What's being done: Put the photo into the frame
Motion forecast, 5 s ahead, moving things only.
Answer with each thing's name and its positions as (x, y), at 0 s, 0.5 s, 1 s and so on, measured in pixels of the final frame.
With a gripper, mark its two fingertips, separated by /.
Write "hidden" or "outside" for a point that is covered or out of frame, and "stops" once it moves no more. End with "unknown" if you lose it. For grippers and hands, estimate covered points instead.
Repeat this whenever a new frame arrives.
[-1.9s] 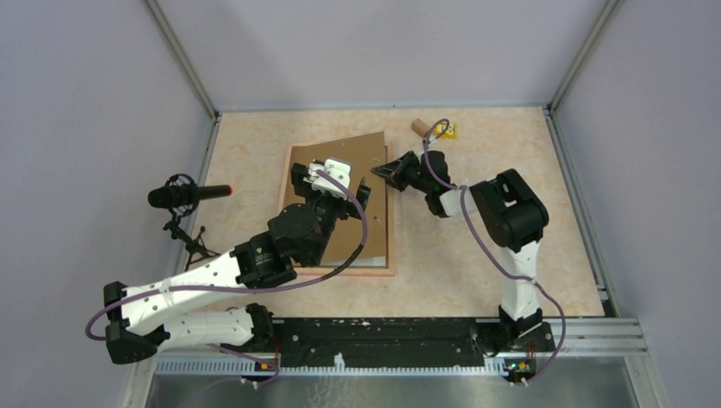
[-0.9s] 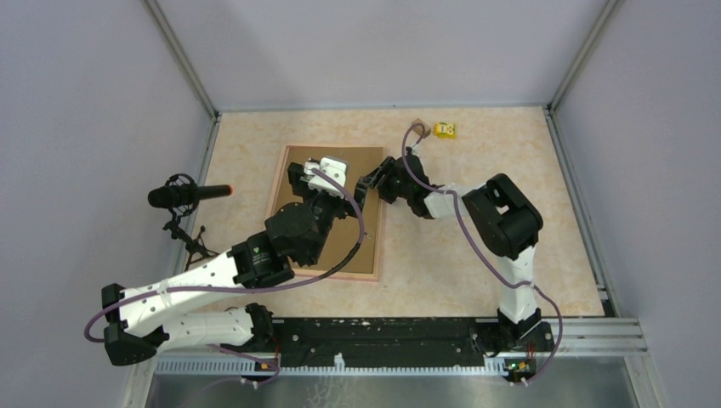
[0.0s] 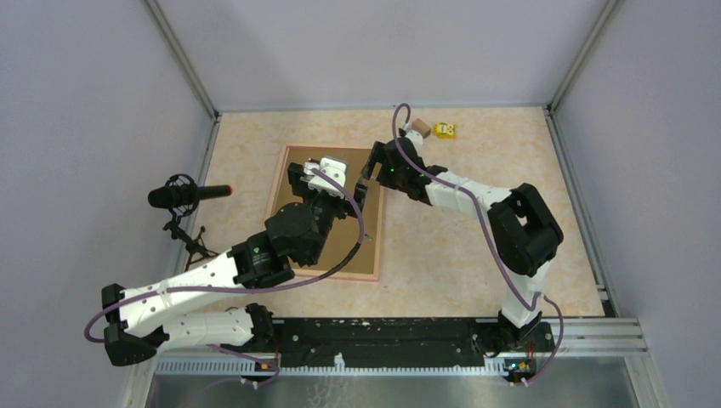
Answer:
wooden picture frame: (327, 211) (327, 211) (327, 211) (329, 211) (330, 211) (330, 211) (331, 210) (336, 211) (358, 219) (367, 224) (367, 224)
brown backing board: (327, 211) (327, 211) (327, 211) (329, 211) (330, 211) (330, 211) (331, 210) (336, 211) (358, 219) (367, 224) (367, 224)
robot's left gripper: (320, 164)/(360, 177) (321, 164)/(361, 177) (321, 164)/(361, 177) (321, 165)/(361, 177) (321, 165)/(362, 177) (324, 166)/(364, 178) (329, 167)/(368, 180) (334, 173)/(370, 182) (289, 198)/(320, 194) (303, 231)/(318, 227) (308, 232)/(318, 230)
robot's right gripper: (363, 171)/(389, 180) (357, 166)/(378, 169) (360, 185)/(380, 188) (354, 185)/(372, 189) (359, 180)/(388, 181) (371, 192)/(392, 190) (380, 194)/(388, 193) (393, 190)/(394, 190) (415, 194)/(416, 193) (411, 198)/(436, 193) (411, 192)/(435, 189)

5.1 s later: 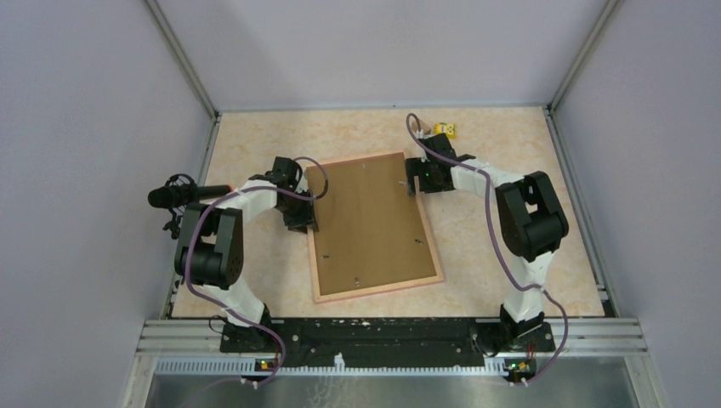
robot's right gripper: (410, 192)/(434, 189) (405, 185)/(427, 183) (403, 182)/(420, 181) (404, 182)/(415, 182) (409, 179)/(417, 180) (414, 184)/(419, 185) (401, 181)/(433, 182) (410, 237)/(437, 236) (421, 238)/(437, 236) (422, 244)/(435, 241) (422, 244)/(435, 241)

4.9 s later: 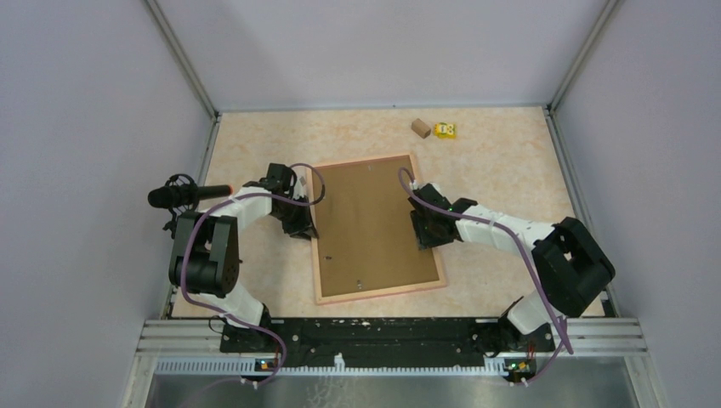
wooden picture frame: (370, 227) (370, 227) (370, 227) (370, 226) (371, 219) (351, 223) (350, 221) (354, 220) (361, 220) (368, 219) (368, 219)
brown backing board: (370, 227) (370, 227) (370, 227) (370, 226) (371, 219) (351, 223) (350, 221) (354, 220) (361, 220) (368, 219) (368, 219)
robot's left gripper: (313, 238)/(317, 236) (313, 238)/(317, 236) (313, 238)/(317, 236) (313, 238)/(317, 236) (316, 247)/(325, 242) (352, 295)/(368, 291) (406, 277)/(426, 278) (388, 218)/(412, 235) (285, 179)/(316, 173) (284, 226)/(312, 218) (279, 232)/(308, 224)
robot's right gripper: (423, 244)/(435, 241) (421, 245)/(435, 241) (430, 241)/(435, 240) (430, 240)/(434, 240) (407, 232)/(434, 230) (391, 196)/(416, 193) (385, 171)/(411, 169) (418, 235)/(443, 238) (428, 236)/(437, 237) (441, 220)/(462, 220) (429, 225)/(450, 236)

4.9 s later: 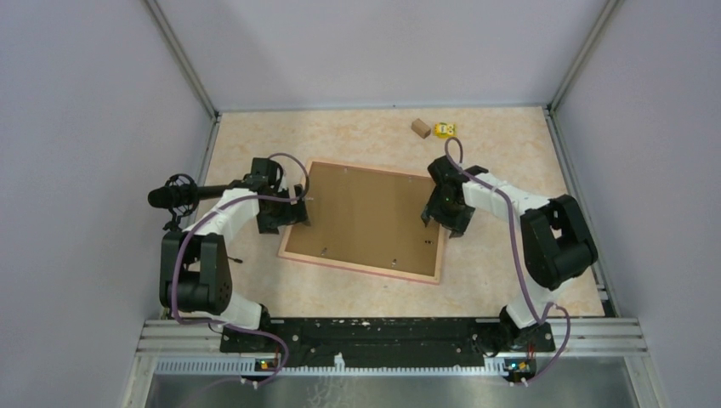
robot's left gripper: (280, 232)/(308, 224) (280, 237)/(307, 229) (281, 239)/(308, 229) (281, 239)/(307, 229) (281, 239)/(307, 229) (282, 239)/(308, 228) (284, 239)/(310, 228) (284, 239)/(310, 227) (285, 239)/(310, 227) (299, 245)/(321, 233) (334, 304)/(357, 292)
robot's right gripper: (430, 225)/(450, 235) (431, 229)/(449, 245) (425, 240)/(441, 253) (429, 246)/(439, 252) (434, 245)/(441, 247) (425, 229)/(445, 232) (428, 226)/(443, 229) (435, 237)/(442, 238) (433, 237)/(445, 239) (427, 224)/(449, 225) (395, 181)/(420, 176)

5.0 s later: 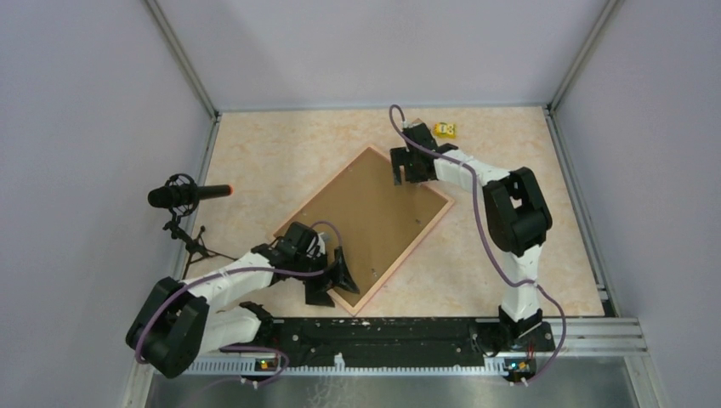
robot's left gripper: (335, 303)/(358, 291) (337, 243)/(362, 243) (295, 183)/(325, 179) (285, 197)/(315, 192) (275, 206)/(305, 200) (292, 216)/(317, 211) (305, 223)/(318, 221) stops
robot's right gripper: (398, 181)/(423, 177) (401, 182)/(429, 185) (409, 237)/(434, 247) (410, 236)/(430, 239) (419, 228)/(426, 228) (430, 213)/(436, 212) (417, 196)/(444, 193) (420, 198)/(441, 202) (423, 199)/(439, 200) (428, 197)/(434, 198) (430, 198)/(432, 199)

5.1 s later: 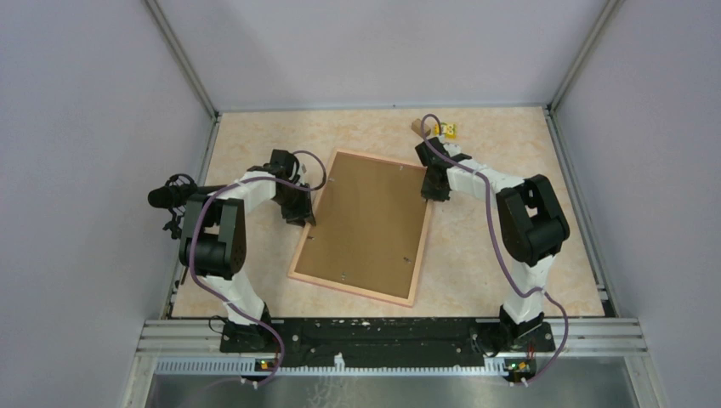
robot's left gripper: (308, 226)/(316, 224) (310, 234)/(318, 232) (311, 235)/(318, 232) (311, 235)/(318, 232) (311, 235)/(318, 232) (311, 235)/(318, 232) (311, 235)/(318, 232) (311, 235)/(318, 232) (311, 235)/(318, 232) (311, 240)/(318, 237) (333, 289)/(343, 285)
robot's right gripper: (429, 198)/(433, 199) (406, 192)/(429, 194) (412, 231)/(441, 222) (414, 254)/(437, 245) (415, 253)/(435, 246) (424, 249)/(430, 248) (427, 249)/(429, 249) (418, 251)/(430, 250) (426, 251)/(429, 250) (424, 249)/(429, 248) (404, 204)/(417, 201)

